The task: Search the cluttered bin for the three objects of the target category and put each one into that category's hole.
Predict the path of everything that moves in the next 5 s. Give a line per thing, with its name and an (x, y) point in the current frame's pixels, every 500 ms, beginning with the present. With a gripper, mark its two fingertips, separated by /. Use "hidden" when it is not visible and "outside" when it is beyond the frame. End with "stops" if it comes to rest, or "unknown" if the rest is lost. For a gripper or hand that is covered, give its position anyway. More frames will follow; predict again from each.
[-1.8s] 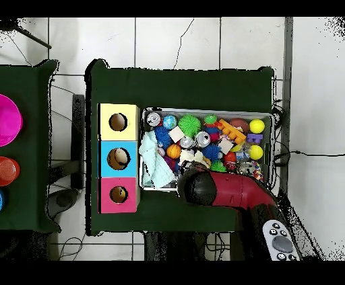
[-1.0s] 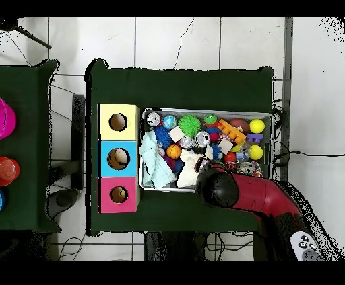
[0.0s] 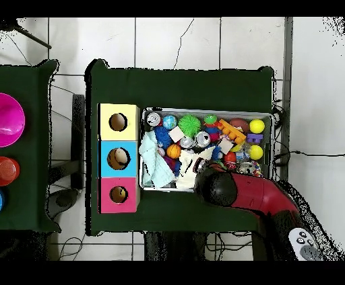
red soda can: (231, 166) hidden (231, 166) (231, 166) (231, 166) (232, 166) (232, 165) (232, 163) (231, 160) stops
crushed silver can: (246, 170) (246, 170) (246, 170) (246, 170) (246, 170) (247, 169) (249, 167) (250, 164) (249, 161) stops
gripper: (203, 161)/(213, 166) (205, 160)/(215, 164) (219, 165)/(228, 170) (224, 176)/(233, 180) (219, 181)/(228, 184) (222, 180)/(231, 184) (228, 178)/(237, 182) (230, 175)/(239, 179) (228, 168)/(237, 172) (228, 169)/(232, 171) (229, 169)/(229, 169)

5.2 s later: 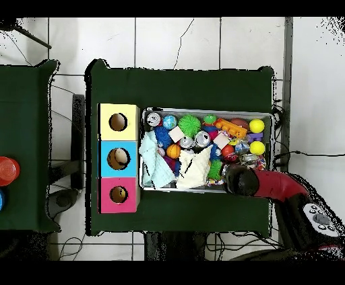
red soda can: (231, 159) (231, 159) (231, 159) (231, 159) (231, 159) (231, 160) (231, 161) hidden (241, 163) (242, 164) (236, 167)
polka-dot cloth: (251, 169) (251, 169) (251, 168) (251, 168) (251, 168) (251, 168) (252, 168) (255, 168) (259, 170) stops
crushed silver can: (249, 160) (249, 160) (249, 160) (249, 160) (249, 160) (249, 160) (251, 160) (256, 158) (261, 157) (262, 157) (253, 157)
gripper: (230, 170)/(230, 170) (239, 167)/(239, 167) (238, 166)/(238, 166) (229, 166)/(238, 171) (224, 163)/(233, 167) (222, 166)/(230, 170) (225, 163)/(233, 168) (234, 163)/(243, 168) (242, 164)/(251, 170) (236, 168)/(244, 173) (231, 170)/(239, 175)

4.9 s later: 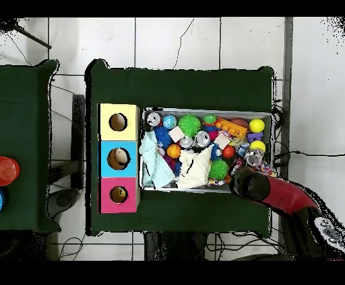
crushed silver can: (254, 157) (251, 158) (249, 159) (248, 159) stops
gripper: (233, 168)/(242, 173) (228, 172)/(237, 177) (223, 178)/(232, 183) (224, 177)/(233, 183) (225, 177)/(234, 183) (229, 178)/(238, 184) (237, 176)/(245, 182) (241, 172)/(249, 178) (244, 162)/(252, 168) (245, 162)/(252, 168) (245, 165)/(245, 165)

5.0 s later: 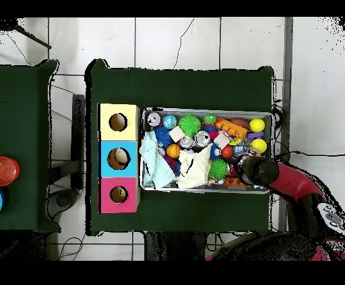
red soda can: (233, 169) (232, 169) hidden hidden (238, 162) (239, 162) (238, 162) hidden hidden (217, 168) hidden
gripper: (245, 165)/(245, 165) (243, 164)/(243, 164) (236, 161)/(236, 161) (239, 156)/(239, 156) (250, 156)/(250, 156) (255, 154)/(255, 154) (246, 154)/(246, 154) (229, 161)/(229, 161) (221, 171)/(221, 171) stops

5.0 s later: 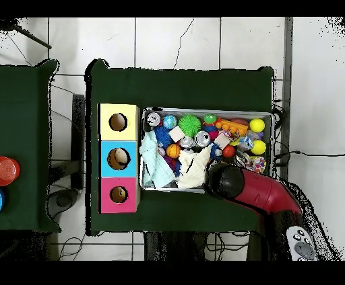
red soda can: hidden hidden hidden hidden hidden hidden hidden hidden hidden (133, 195) (126, 194)
cream cloth: (194, 169) (194, 163) (194, 161) (194, 162) (194, 163) (194, 166) stops
gripper: (221, 169)/(221, 169) (207, 166)/(207, 166) (189, 168)/(189, 168) (188, 173)/(188, 173) (190, 182)/(190, 182) (178, 189)/(178, 189) (169, 191)/(169, 191) (161, 197)/(161, 197) (159, 197)/(159, 197) (154, 200)/(154, 200) (151, 199)/(151, 199)

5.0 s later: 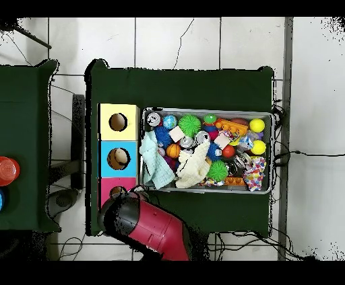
red soda can: (126, 194) (122, 194) (118, 199) (119, 200) (121, 200) (122, 200) hidden hidden hidden hidden hidden
gripper: (151, 199)/(151, 199) (146, 197)/(146, 197) (140, 205)/(140, 205) (140, 207)/(140, 207) (140, 208)/(140, 208) (142, 207)/(142, 207) (138, 206)/(138, 206) (134, 208)/(134, 208) (136, 210)/(136, 210) (137, 211)/(137, 211) (138, 215)/(138, 215)

